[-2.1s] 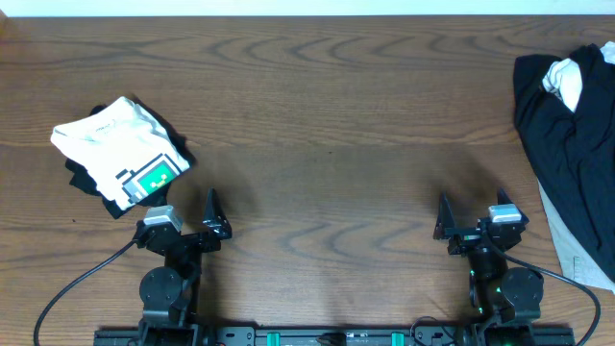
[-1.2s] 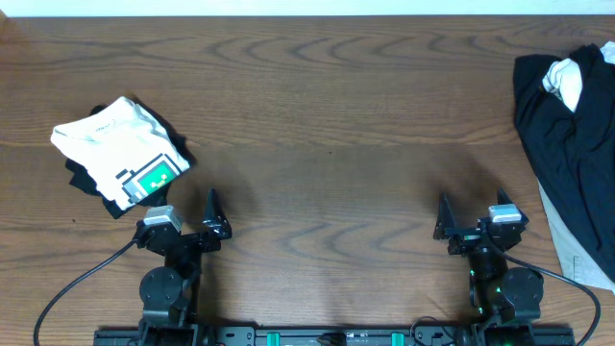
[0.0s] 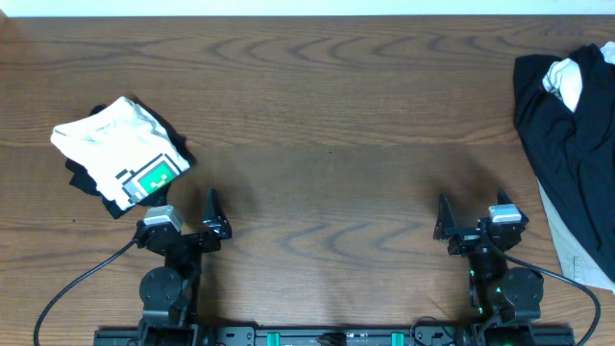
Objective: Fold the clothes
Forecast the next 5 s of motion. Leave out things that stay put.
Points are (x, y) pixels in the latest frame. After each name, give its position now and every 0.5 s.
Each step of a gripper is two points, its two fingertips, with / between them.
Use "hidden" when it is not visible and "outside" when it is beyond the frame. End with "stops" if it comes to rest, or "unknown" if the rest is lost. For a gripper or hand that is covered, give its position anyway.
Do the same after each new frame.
black leggings with red-trimmed waistband: (573, 144) (573, 144) (573, 144) (573, 144) (573, 144) (573, 144) (573, 144) (573, 143) (570, 140) (541, 140) (444, 151)
crumpled white shirt: (586, 111) (586, 111) (586, 111) (586, 111) (586, 111) (586, 111) (586, 111) (586, 111) (586, 111) (587, 115) (585, 135)
light grey garment: (580, 219) (580, 219) (580, 219) (580, 219) (580, 219) (580, 219) (580, 219) (580, 219) (580, 219) (578, 214) (565, 191)
robot's left gripper: (166, 199)/(213, 191) (166, 199)/(213, 191) (166, 199)/(213, 191) (183, 210)/(228, 205) (182, 198)/(230, 193) (188, 205)/(235, 201) stops
robot's right gripper: (442, 195)/(495, 191) (442, 194)/(494, 190) (437, 203)/(486, 201) (464, 198)/(520, 205) (493, 176)/(549, 192) (553, 198)/(597, 226) (550, 211)/(590, 238) (561, 205)/(590, 224) (573, 214)/(573, 214) (499, 139)/(499, 139) (356, 142)/(356, 142)

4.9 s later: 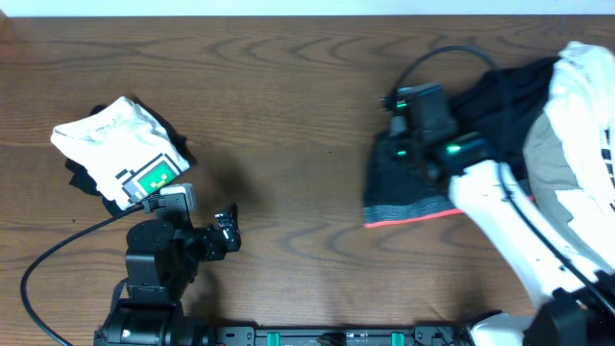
black leggings with red-trimmed waistband: (454, 152) (407, 146) (407, 146) (407, 146) (407, 146) (409, 146) (412, 145) (345, 148) (321, 149) stops
crumpled white shirt: (588, 135) (575, 136) (575, 136) (575, 136) (575, 136) (575, 136) (575, 136) (556, 128) (540, 136) (534, 140) (537, 140)
light grey garment: (567, 192) (557, 187) (557, 187) (557, 187) (557, 187) (557, 187) (557, 187) (551, 191) (541, 197) stops
robot's left gripper: (189, 210)/(235, 205) (189, 211)/(236, 207) (197, 207)/(242, 200) (279, 183)/(318, 190) (298, 186)/(333, 190) (318, 196)/(338, 200) (328, 200)/(329, 200) (237, 157)/(238, 157) (199, 138)/(203, 137) (205, 160)/(230, 150) (238, 203)/(264, 195)
robot's right gripper: (376, 144)/(376, 144) (340, 123)/(355, 121) (445, 153)/(469, 158) (490, 179)/(520, 192) (488, 179)/(518, 192) (488, 179)/(518, 192) (488, 179)/(518, 192) (487, 180)/(518, 193) (487, 175)/(513, 185) (464, 148)/(475, 151) (463, 166)/(475, 169)

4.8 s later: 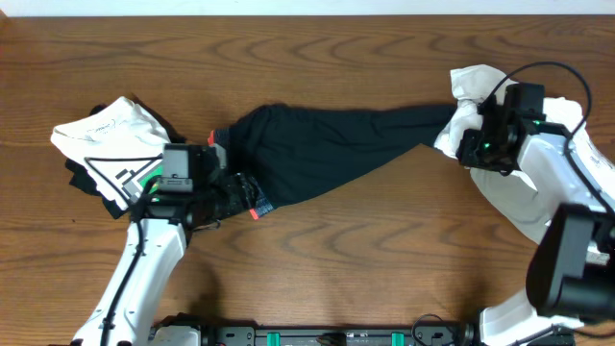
black leggings with red-trimmed waistband: (315, 149) (322, 149) (330, 149) (328, 156) (328, 168) (332, 181) (335, 186) stops
crumpled white shirt: (534, 140) (541, 138) (548, 136) (549, 135) (559, 137) (566, 141) (570, 136) (576, 125) (581, 117) stops
light grey garment: (536, 199) (546, 198) (555, 197) (560, 198) (583, 205) (600, 211) (605, 207) (607, 200) (606, 194) (603, 192) hidden
robot's left gripper: (232, 199)/(258, 190) (253, 198)/(279, 192) (289, 181)/(314, 180) (276, 182)/(297, 180) (241, 204)/(260, 195) (239, 228)/(259, 220) stops
robot's right gripper: (457, 154)/(469, 156) (488, 172)/(500, 177) (495, 174)/(507, 180) (495, 175)/(508, 181) (544, 189)/(555, 199) (558, 202)/(569, 214) (540, 173)/(551, 184) (576, 143)/(587, 159) (588, 149)/(601, 167) (591, 117)/(613, 141) (493, 141)/(520, 158)

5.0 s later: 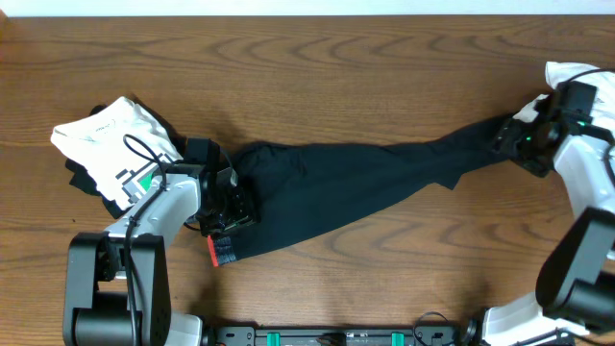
black leggings with red-trimmed waistband: (338, 185) (336, 186) (340, 192) (349, 201) (356, 210) (363, 218) (363, 218) (363, 218) (368, 212) stops
robot's right gripper: (493, 141)/(520, 158) (487, 157)/(494, 162) (508, 165)/(508, 165) (557, 203)/(557, 203) (567, 218)/(588, 232) (534, 189)/(558, 206) (500, 174)/(524, 192) (491, 177)/(494, 179) (516, 144)/(516, 144) (563, 119)/(570, 124) (544, 135)/(552, 140)

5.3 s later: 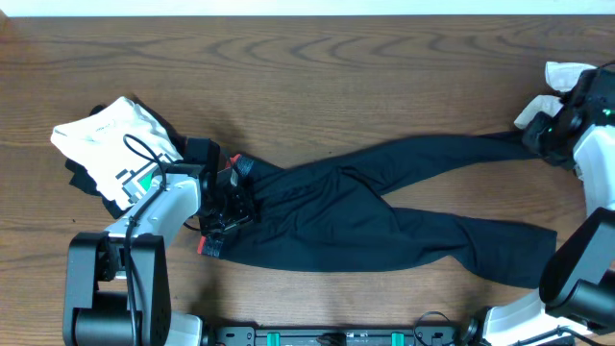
black leggings with red-trimmed waistband: (372, 211) (370, 212) (365, 213) (365, 213) (365, 213) (357, 208) (350, 202) (345, 199) (345, 199) (345, 199) (326, 194)
robot's left gripper: (239, 232)/(259, 223) (235, 230)/(258, 222) (219, 198)/(251, 192) (219, 205)/(249, 194) (224, 199)/(243, 184) (244, 154)/(245, 153) (232, 138)/(255, 126) (224, 178)/(239, 172) (241, 179)/(249, 177) (240, 183)/(247, 182) (213, 185)/(218, 183)
robot's right gripper: (530, 143)/(539, 148) (498, 168)/(509, 174) (486, 170)/(497, 176) (486, 172)/(497, 178) (486, 173)/(497, 179) (486, 173)/(497, 179) (485, 175)/(496, 181) (485, 175)/(496, 181) (478, 187)/(490, 193) stops

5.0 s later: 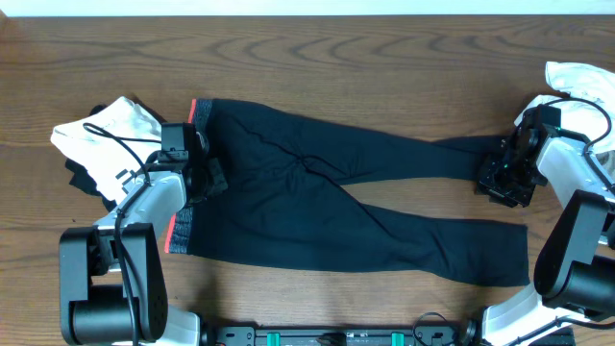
folded white shirt with green print: (120, 151) (120, 151) (120, 151) (120, 151) (120, 151) (120, 151) (120, 151) (120, 151) (120, 151) (114, 151) (98, 151)
folded black garment: (129, 160) (129, 160) (129, 160) (129, 160) (129, 160) (129, 160) (129, 160) (129, 160) (129, 160) (122, 160) (106, 160)
robot's left gripper: (213, 185)/(218, 183) (213, 189)/(218, 186) (213, 189)/(219, 187) (213, 190)/(219, 187) (213, 191)/(219, 188) (213, 191)/(219, 189) (204, 198)/(229, 188) (213, 168)/(232, 164) (197, 146)/(200, 146) (156, 157)/(158, 156) (130, 168)/(131, 167)
robot's right gripper: (477, 191)/(489, 198) (485, 170)/(499, 177) (521, 146)/(540, 159) (514, 160)/(521, 165) (534, 139)/(534, 139) (549, 135)/(559, 142) (541, 152)/(553, 160) (549, 146)/(562, 155) (536, 148)/(549, 156) stops

